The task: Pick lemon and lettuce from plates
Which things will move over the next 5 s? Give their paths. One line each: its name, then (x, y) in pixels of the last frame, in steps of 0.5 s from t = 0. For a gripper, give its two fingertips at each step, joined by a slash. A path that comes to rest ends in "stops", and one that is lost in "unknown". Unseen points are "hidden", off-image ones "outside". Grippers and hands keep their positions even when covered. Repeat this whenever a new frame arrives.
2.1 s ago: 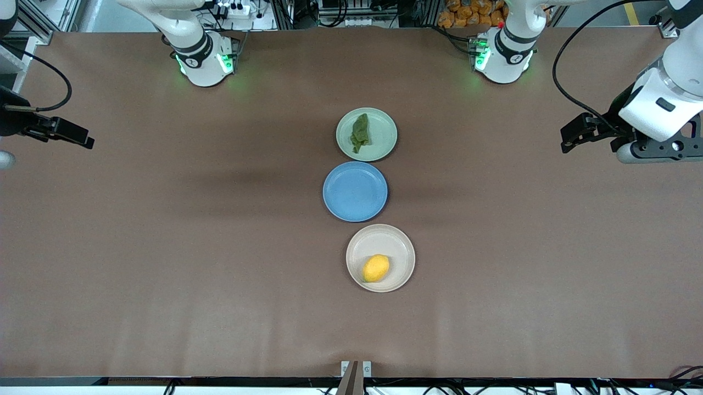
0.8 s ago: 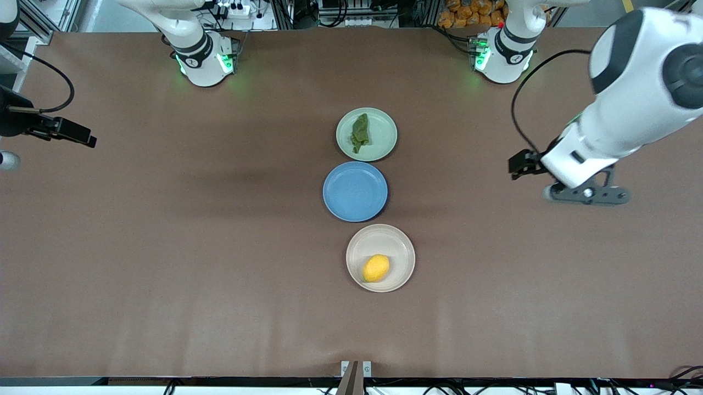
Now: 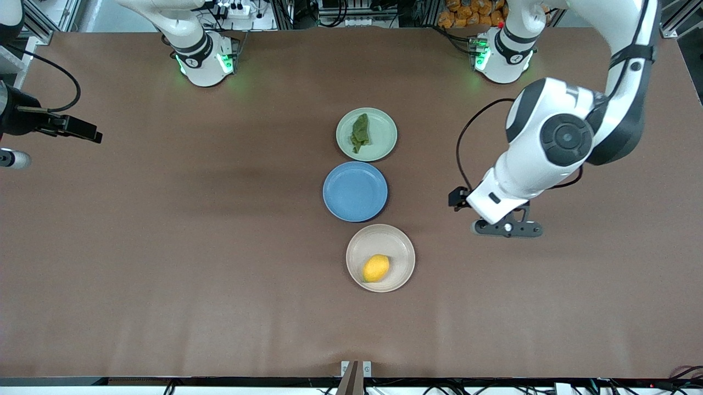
robot's left gripper: (457, 207)/(494, 209) (415, 225)/(448, 229) (396, 235)/(428, 239) (379, 245)/(408, 249) (372, 249)/(401, 253) (367, 254)/(395, 258) (360, 255)/(388, 259) (359, 257)/(387, 262) (361, 260)/(381, 263) (362, 263)/(382, 266) (370, 262)/(391, 264)
robot's right gripper: (60, 133)/(100, 139) (62, 131)/(102, 137) (71, 122)/(110, 127) (76, 121)/(114, 126) (73, 128)/(112, 133) (72, 130)/(111, 135) (77, 130)/(116, 134) (125, 124)/(164, 126) (158, 121)/(197, 122) (214, 119)/(251, 124) (265, 119)/(299, 126)

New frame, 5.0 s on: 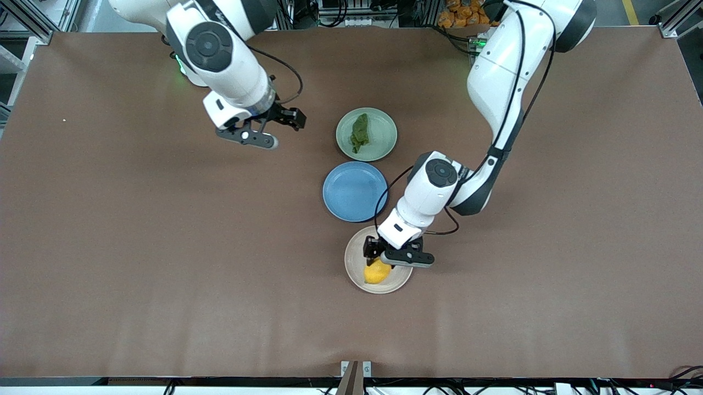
yellow lemon: (378, 271) (411, 262) (444, 253) (485, 247) (500, 242) (501, 242) (510, 242) stops
robot's left gripper: (369, 262)/(390, 264) (394, 252)/(416, 252) (431, 242)/(454, 241) (484, 238)/(507, 236) (494, 235)/(517, 233) (490, 234)/(520, 233) (497, 238)/(529, 233) (506, 223)/(537, 217) (515, 203)/(547, 197) (517, 190)/(549, 184) (525, 196)/(560, 192)
robot's right gripper: (262, 119)/(296, 126) (305, 123)/(336, 132) (331, 125)/(359, 135) (342, 125)/(368, 135) (349, 126)/(373, 137) (351, 128)/(374, 139) (358, 133)/(369, 139) (356, 135)/(357, 136) (336, 131)/(337, 132) (299, 124)/(300, 124) (260, 123)/(260, 123)

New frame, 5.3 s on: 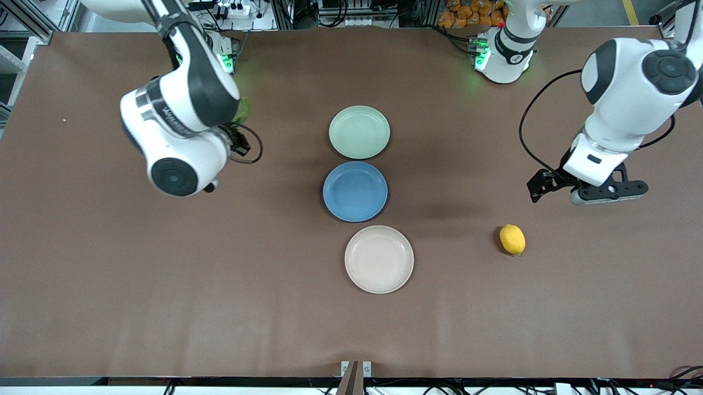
green lettuce leaf: (235, 121) (186, 137) (163, 155) (151, 175) (152, 189) (158, 193) (169, 194) (175, 196) (178, 198) stops
robot's left gripper: (535, 199)/(572, 195) (549, 183)/(591, 179) (561, 177)/(605, 176) (568, 164)/(614, 163) stops
robot's right gripper: (234, 124)/(235, 124) (176, 139)/(177, 139) (156, 159)/(157, 160) (156, 181)/(157, 182) (149, 193)/(150, 193) (158, 198)/(159, 198) (170, 196)/(171, 196) (179, 196)/(180, 196) (177, 199)/(178, 199) (177, 199)/(180, 200) (159, 187)/(180, 195)

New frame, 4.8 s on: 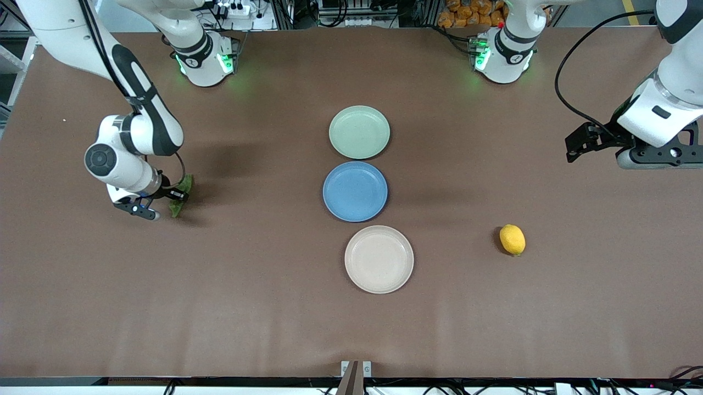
robot's right gripper: (172, 195)/(184, 200) (143, 185)/(171, 194) (127, 179)/(157, 189) (109, 173)/(143, 185) (99, 171)/(135, 180) (87, 156)/(126, 165) (67, 150)/(108, 158) (57, 142)/(100, 149) (54, 144)/(97, 151) (53, 150)/(96, 157) (57, 150)/(98, 156)

